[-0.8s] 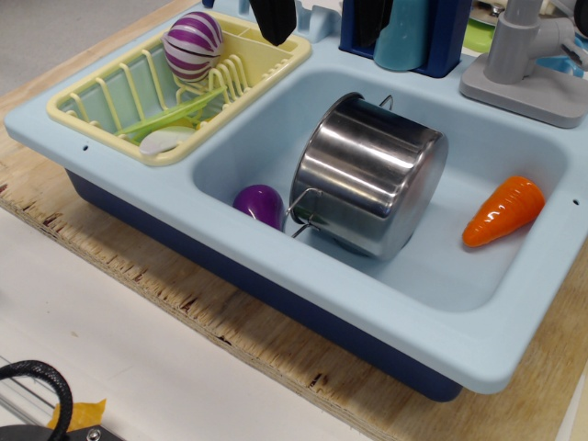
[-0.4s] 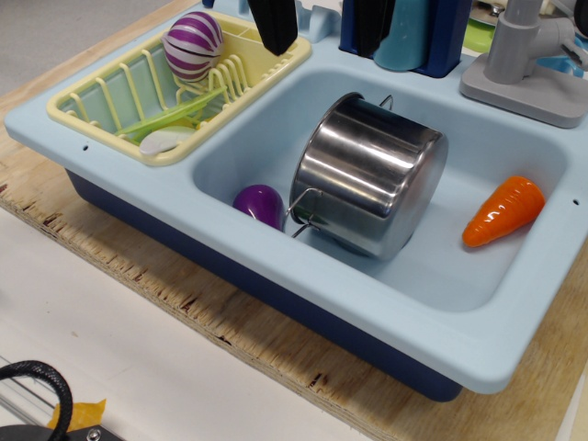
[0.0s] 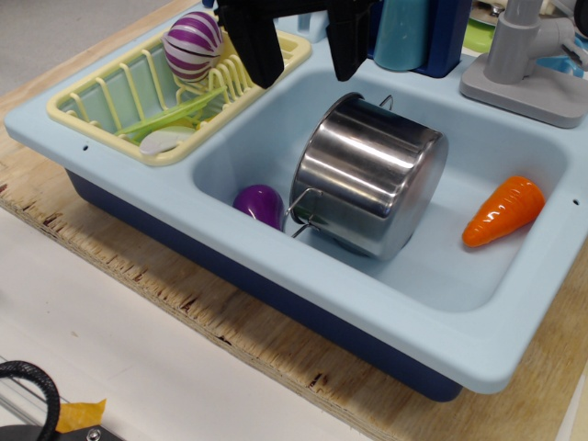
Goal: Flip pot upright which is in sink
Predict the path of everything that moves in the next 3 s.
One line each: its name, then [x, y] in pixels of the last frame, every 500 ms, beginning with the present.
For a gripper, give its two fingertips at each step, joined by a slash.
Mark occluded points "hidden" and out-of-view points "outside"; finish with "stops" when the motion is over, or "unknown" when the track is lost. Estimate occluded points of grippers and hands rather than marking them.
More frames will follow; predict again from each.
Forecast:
stainless steel pot: [367, 176] [367, 176] [367, 176] [367, 177] [371, 168] [384, 147] [393, 147]
black robot gripper: [266, 86]/[345, 79] [296, 114]/[372, 97] [326, 141]/[399, 116] [376, 158]/[422, 141] [416, 158]/[435, 156] [421, 144]/[440, 150] [423, 131]/[446, 141]

